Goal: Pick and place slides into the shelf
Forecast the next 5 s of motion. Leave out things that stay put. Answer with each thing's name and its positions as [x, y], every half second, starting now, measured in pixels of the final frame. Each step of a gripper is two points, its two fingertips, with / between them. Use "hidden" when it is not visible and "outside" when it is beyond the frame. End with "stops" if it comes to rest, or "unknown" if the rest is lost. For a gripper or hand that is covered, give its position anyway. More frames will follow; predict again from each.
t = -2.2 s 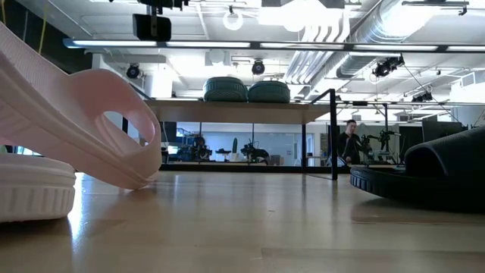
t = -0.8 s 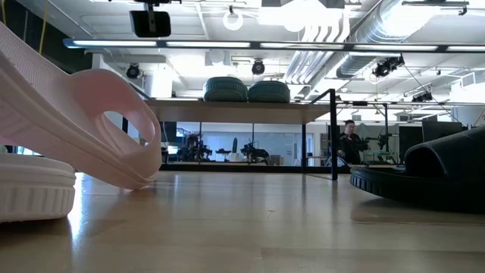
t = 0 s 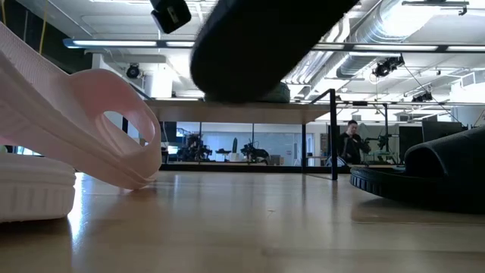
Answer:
black slide sandal: [269, 39] [297, 76] [276, 124] [248, 144] [238, 153] [239, 160] stops
robot's right gripper: outside [327, 58]/[325, 54] [297, 125]/[297, 121] [255, 139]/[255, 136] [246, 157]/[248, 148] [237, 175]/[241, 163] [241, 158]/[243, 146] [319, 99]/[307, 91] outside outside outside

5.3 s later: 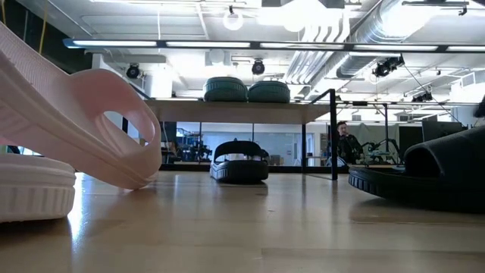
black slide sandal: [429, 173] [420, 168] [404, 146] [380, 143] [341, 154] [321, 160] [319, 164] stops
robot's right gripper: outside [464, 156]/[442, 135] [389, 129]/[389, 128] [345, 119]/[345, 119] [319, 130]/[319, 130] [307, 141]/[307, 139] [305, 145]/[308, 136] [311, 144]/[314, 134] [326, 129]/[328, 119] [406, 68]/[402, 67] outside

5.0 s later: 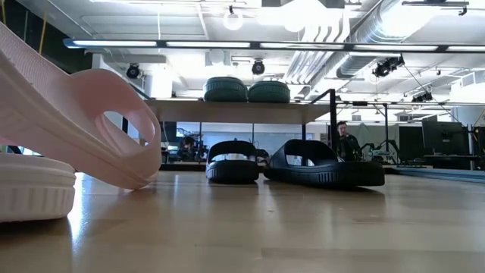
black slide sandal: [320, 166] [320, 166] [318, 166] [308, 165] stops
pink slide sandal: [80, 120] [80, 120] [80, 120] [80, 120] [80, 120] [80, 120] [87, 115] [101, 103] [90, 104] [96, 103] [99, 103]
robot's left gripper: outside outside outside outside outside [141, 49]/[118, 27] [174, 132]/[172, 135] [187, 141]/[190, 142] [186, 148]/[187, 147] [193, 143]/[195, 142] [198, 138]/[201, 137]
robot's right gripper: outside [402, 186]/[402, 186] [354, 196]/[354, 196] [317, 183]/[317, 183] [288, 170]/[288, 170] [264, 157]/[264, 157] [332, 158]/[332, 158] [374, 130]/[374, 130] [289, 87]/[289, 87] [223, 86]/[228, 92] [179, 96]/[193, 104]

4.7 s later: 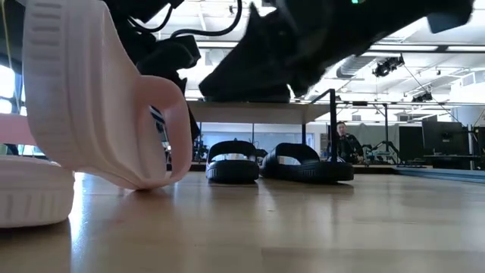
pink slide sandal: [99, 103] [100, 103] [169, 133] [196, 112] [195, 80] [177, 107] [173, 120] [171, 130] [152, 137] [144, 166] [144, 166]
robot's left gripper: [197, 139]/[200, 138] [198, 138]/[201, 137] [198, 122]/[200, 120] [176, 78]/[177, 74] [164, 58]/[164, 53] [158, 38]/[158, 31] [103, 48]/[98, 40] [83, 87]/[77, 83] [80, 105]/[75, 102] [83, 104]/[78, 102] [111, 86]/[107, 83]
robot's right gripper: [202, 91]/[213, 97] [168, 119]/[184, 123] [175, 136]/[177, 136] [189, 68]/[190, 68] [193, 55]/[193, 55] [181, 88]/[181, 88] [171, 108]/[172, 108] [158, 110]/[166, 108] [145, 108]/[153, 108] [147, 104]/[157, 105] [284, 118]/[284, 117]

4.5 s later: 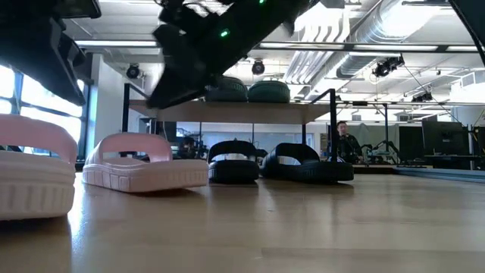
robot's left gripper: [83, 104]/[78, 102] [111, 86]/[107, 83] [109, 61]/[99, 54] [108, 79]/[96, 72] [108, 83]/[97, 77] [112, 81]/[101, 75] [198, 117]/[199, 116] [207, 168]/[208, 168] [200, 170]/[201, 170] [211, 173]/[211, 173] [211, 182]/[211, 182]
robot's right gripper: [147, 104]/[157, 105] [284, 118]/[284, 117] [366, 147]/[366, 147] [366, 181]/[366, 181] [335, 173]/[335, 173] [332, 173]/[332, 173] [335, 150]/[335, 150] [338, 155]/[338, 155] [337, 155]/[337, 155] [323, 152]/[323, 152] [333, 158]/[333, 158]

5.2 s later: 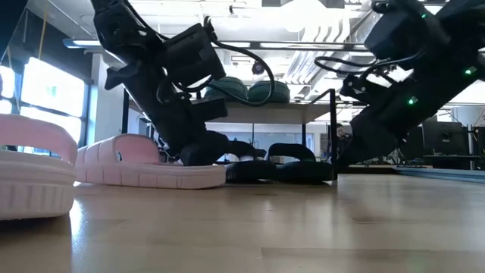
black slide sandal: [242, 164] [243, 164] [246, 164] [252, 162] [271, 158] [267, 164] stops
black slide sandal: [298, 165] [294, 165] [293, 164] [299, 162] [309, 154] [307, 156] [301, 156] [299, 155] stops
pink slide sandal: [146, 165] [147, 165] [151, 165] [153, 165] [152, 165] [135, 165] [130, 164] [127, 164] stops
robot's left gripper: [211, 180]/[211, 180] [216, 178]/[216, 178] [225, 177]/[225, 177] [231, 177]/[231, 177] [243, 181]/[243, 181] [219, 178]/[219, 178] [212, 170]/[212, 170] [198, 172]/[198, 172] [193, 173]/[193, 173] [207, 172]/[207, 172] [201, 132]/[200, 132]
robot's right gripper: [335, 165]/[335, 165] [325, 173]/[325, 173] [321, 176]/[321, 176] [324, 175]/[324, 175] [332, 180]/[332, 180] [331, 179]/[331, 179] [315, 167]/[315, 167] [330, 142]/[330, 142] [290, 140]/[289, 138] [280, 146]/[278, 139] [270, 173]/[270, 161]

